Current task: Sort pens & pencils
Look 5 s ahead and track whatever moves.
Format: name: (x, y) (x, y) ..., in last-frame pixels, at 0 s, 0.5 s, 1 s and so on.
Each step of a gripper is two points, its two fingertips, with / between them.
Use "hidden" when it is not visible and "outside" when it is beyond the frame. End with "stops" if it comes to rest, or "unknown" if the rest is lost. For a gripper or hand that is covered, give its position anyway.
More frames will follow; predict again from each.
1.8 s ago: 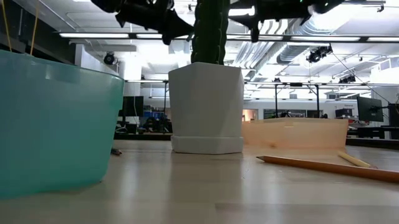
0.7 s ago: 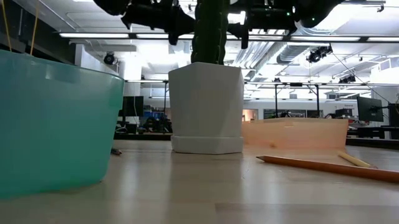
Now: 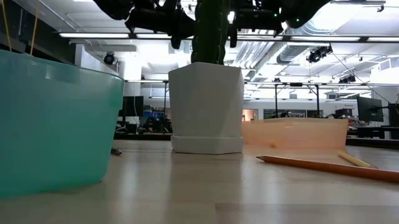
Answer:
green pen: hidden hidden hidden hidden hidden hidden (249, 69) (270, 91) (286, 109) hidden hidden
robot's left gripper: (202, 30)/(202, 28) (202, 30)/(202, 28) (202, 30)/(202, 27) (202, 31)/(202, 26) (194, 44)/(194, 38) (186, 50)/(186, 45) (184, 52)/(184, 48) (181, 54)/(180, 49) (174, 56)/(173, 52) (172, 60)/(171, 55) (171, 60)/(170, 56)
robot's right gripper: (208, 11)/(207, 23) (206, 13)/(206, 20) (206, 17)/(206, 18) (206, 16)/(206, 17) (211, 21)/(211, 22) (224, 41)/(224, 42) (246, 56)/(247, 57) (268, 85)/(268, 86) (282, 105)/(283, 105) (282, 114)/(284, 115) (279, 112)/(285, 115)

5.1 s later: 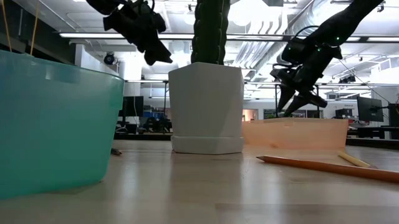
robot's left gripper: (170, 61)/(169, 56) (164, 68)/(162, 64) (165, 78)/(160, 80) (161, 92)/(162, 90) (166, 92)/(165, 90) (168, 95)/(161, 97) (175, 101)/(167, 105) (179, 100)/(170, 104) (176, 113)/(171, 115) (174, 123)/(168, 125) (180, 130)/(174, 132)
robot's right gripper: (279, 111)/(284, 115) (248, 69)/(250, 76) (244, 46)/(245, 53) (244, 46)/(245, 53) (244, 44)/(245, 51) (244, 45)/(245, 53) (242, 43)/(243, 51) (241, 40)/(242, 49) (240, 37)/(240, 45) stops

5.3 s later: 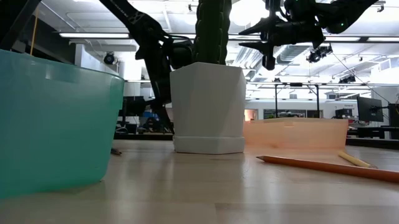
red pen: hidden hidden hidden hidden hidden hidden (177, 146) (174, 145) (177, 141) (174, 138) (165, 137)
robot's left gripper: (181, 130)/(174, 132) (180, 132)/(173, 134) (178, 133)/(172, 135) (177, 139)/(171, 141) (177, 140)/(171, 141) (174, 141)/(169, 142) (171, 142)/(169, 143) (167, 143)/(165, 143) (164, 140)/(162, 141) (182, 122)/(181, 122) (172, 127)/(171, 128)

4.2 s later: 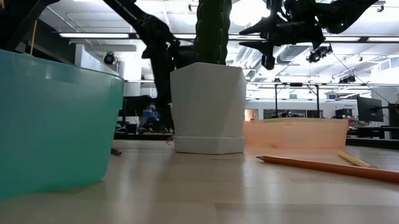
red pen: (180, 138) (170, 137) (161, 136) (153, 135) (152, 135) (151, 129) (151, 125) (153, 112) (152, 101) (147, 91) (139, 77)
robot's left gripper: (177, 131)/(174, 131) (180, 123)/(179, 123) (162, 132)/(161, 132) (152, 134)/(150, 134) (152, 134)/(150, 134) (154, 125)/(152, 125) (152, 125)/(150, 125) (154, 109)/(152, 109) (154, 99)/(152, 99) (150, 87)/(149, 87) (142, 76)/(140, 75)

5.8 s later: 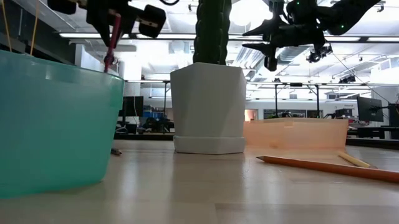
red pen: (112, 45) (79, 28) (42, 23) (6, 17) hidden hidden hidden hidden hidden hidden hidden
robot's left gripper: (112, 46)/(109, 46) (83, 22)/(79, 21) outside outside outside outside outside outside (41, 51)/(19, 45) (91, 74)/(78, 71) (113, 96)/(103, 95)
robot's right gripper: (243, 36)/(243, 44) (243, 36)/(243, 44) (242, 31)/(242, 40) (241, 20)/(239, 29) stops

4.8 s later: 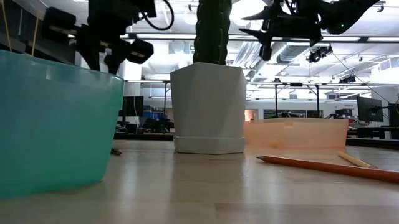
robot's left gripper: (111, 83)/(100, 81) (110, 112)/(100, 111) (111, 121)/(101, 120) (110, 129)/(99, 128) (109, 130)/(98, 129) (107, 140)/(96, 139) (114, 141)/(103, 141) (102, 146)/(90, 145) (106, 148)/(94, 148) (108, 148)/(96, 148) (105, 148)/(101, 148)

